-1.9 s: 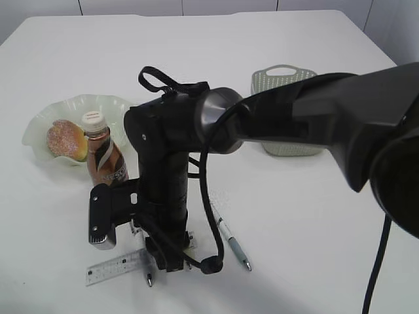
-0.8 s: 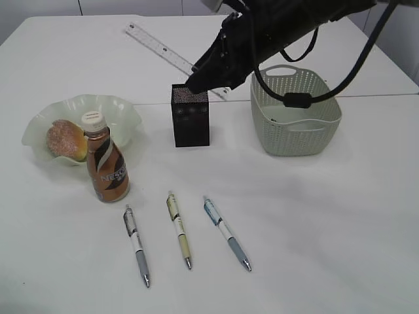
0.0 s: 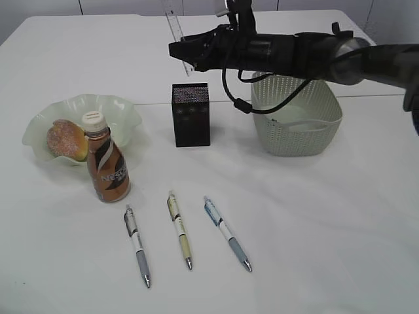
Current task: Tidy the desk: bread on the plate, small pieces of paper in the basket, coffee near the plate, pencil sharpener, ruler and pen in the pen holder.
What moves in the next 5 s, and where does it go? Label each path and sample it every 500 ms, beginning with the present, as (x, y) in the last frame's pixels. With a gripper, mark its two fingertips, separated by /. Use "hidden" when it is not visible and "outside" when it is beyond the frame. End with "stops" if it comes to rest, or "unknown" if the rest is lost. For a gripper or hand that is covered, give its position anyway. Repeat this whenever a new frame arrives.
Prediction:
clear plastic ruler: (176, 32) (176, 49) (177, 61) (177, 62) (178, 67) (180, 84) (182, 101) (183, 106) stops
robot's right gripper: (177, 48)/(185, 43) (179, 69)/(186, 64) (180, 78)/(188, 74) (180, 79)/(188, 74) (179, 80)/(188, 74) (178, 80)/(189, 73) (178, 52)/(190, 48) (167, 52)/(184, 46) (171, 67)/(193, 68) (198, 146)/(215, 143) (192, 192)/(211, 184)

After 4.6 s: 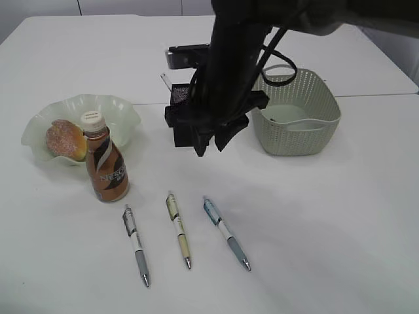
blue and white pen: (227, 234) (227, 234) (227, 234) (227, 234) (227, 234) (227, 233) (222, 229) (219, 185) (213, 101) (207, 45) (206, 62)
robot's right gripper: (199, 150)/(215, 146) (193, 193)/(212, 184) (198, 209)/(217, 199) (204, 222)/(224, 211) (205, 224)/(224, 214) (210, 222)/(222, 216) (206, 224)/(211, 221) (208, 169)/(213, 169) (213, 81)/(217, 84) (213, 23)/(216, 25) (208, 31)/(212, 30)

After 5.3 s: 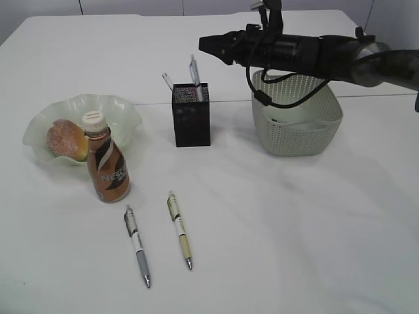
blue and white pen: (199, 96) (195, 99) (190, 103) (189, 105) (189, 105) hidden hidden hidden hidden hidden (189, 105)
robot's right gripper: (204, 44)/(209, 43) (197, 40)/(204, 42) (186, 45)/(197, 49) (166, 83)/(185, 83) (162, 200)/(181, 199) (167, 207)/(185, 204) (164, 205)/(181, 203) (162, 201)/(179, 199) (164, 207)/(181, 204) (167, 216)/(183, 214) (168, 219)/(184, 216)

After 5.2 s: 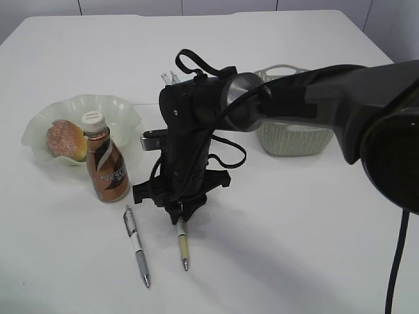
yellow and white pen: (181, 231) (183, 231) (185, 233) (188, 227) (196, 157) (206, 75) (206, 43) (202, 41) (193, 57) (189, 88) (190, 105)
robot's right gripper: (174, 219)/(183, 217) (177, 218)/(182, 217) (180, 222)/(184, 220) (177, 223)/(180, 222) (189, 154)/(192, 154) (206, 63)/(208, 65) (209, 20)/(210, 21) (204, 31)/(205, 31) (187, 52)/(189, 51) (185, 53)/(194, 51) (192, 67)/(205, 69)

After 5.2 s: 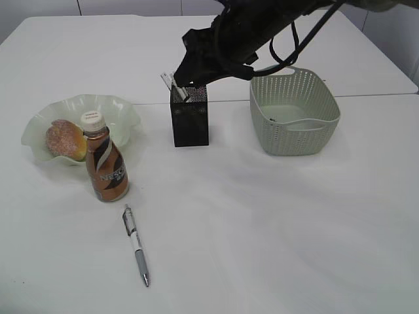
robot's right gripper: (181, 79)/(194, 81) (148, 90)/(167, 91) (90, 99)/(114, 106) (86, 184)/(112, 178) (104, 229)/(132, 219) (119, 237)/(146, 227) (122, 244)/(150, 234) (125, 253)/(151, 243) (128, 255)/(154, 244) (134, 251)/(154, 244) (143, 247)/(147, 245)

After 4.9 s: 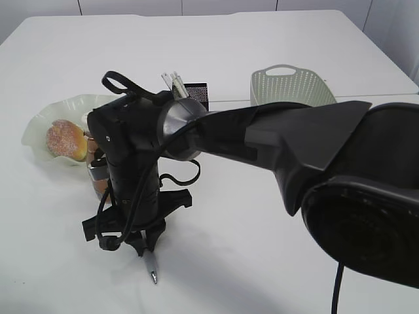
grey and white pen: (143, 243) (137, 245) (142, 199) (156, 125) (192, 46) (201, 34) (198, 43) (197, 56) (197, 84) (199, 107) (202, 107)
robot's right gripper: (142, 248)/(146, 246) (138, 249)/(143, 247) (138, 207)/(142, 206) (156, 129)/(159, 130) (193, 44)/(194, 47) (211, 13)/(212, 14) (208, 46)/(210, 46) (197, 59)/(199, 59) (199, 59)/(202, 58) (195, 62)/(201, 60) (209, 51)/(218, 53)

